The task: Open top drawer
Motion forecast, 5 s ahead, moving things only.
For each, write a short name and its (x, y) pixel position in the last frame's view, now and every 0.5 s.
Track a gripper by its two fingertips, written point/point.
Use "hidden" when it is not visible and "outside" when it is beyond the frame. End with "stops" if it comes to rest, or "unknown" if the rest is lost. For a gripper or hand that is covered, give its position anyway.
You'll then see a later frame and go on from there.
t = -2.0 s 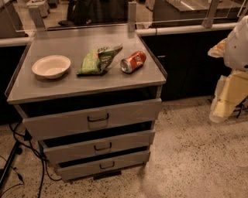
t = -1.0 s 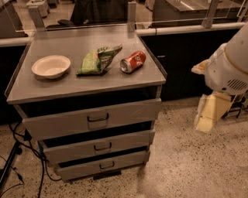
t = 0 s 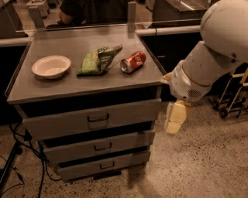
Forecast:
robot gripper: (161, 80)/(170, 134) (154, 90)/(161, 143) (146, 96)/(150, 148) (140, 97)/(145, 145) (138, 95)/(144, 140) (138, 95)/(143, 138) (136, 95)/(141, 135) (137, 97)/(142, 136) (139, 96)/(144, 134) (140, 99)/(145, 139) (141, 102)/(146, 145)

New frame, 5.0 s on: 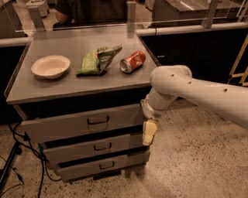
robot gripper: (141, 102)/(146, 145) (146, 107)/(150, 151) (157, 119)/(159, 166) (160, 121)/(161, 171) (147, 105)/(148, 154) (142, 99)/(144, 147) (143, 97)/(144, 145) (136, 94)/(138, 141) (131, 96)/(135, 140) (127, 97)/(131, 140) (125, 100)/(129, 141)

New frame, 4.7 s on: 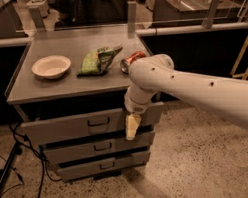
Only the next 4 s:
gray top drawer: (93, 117) (93, 117) (93, 117) (93, 118) (94, 120) (94, 127) (95, 141) (95, 141) (95, 143)
robot gripper: (126, 97)/(130, 139) (124, 101)/(129, 142) (123, 105)/(128, 145) (122, 108)/(129, 149) (123, 110)/(129, 151) (124, 114)/(131, 155) (129, 120)/(136, 163) (129, 126)/(137, 171) (132, 132)/(141, 179)

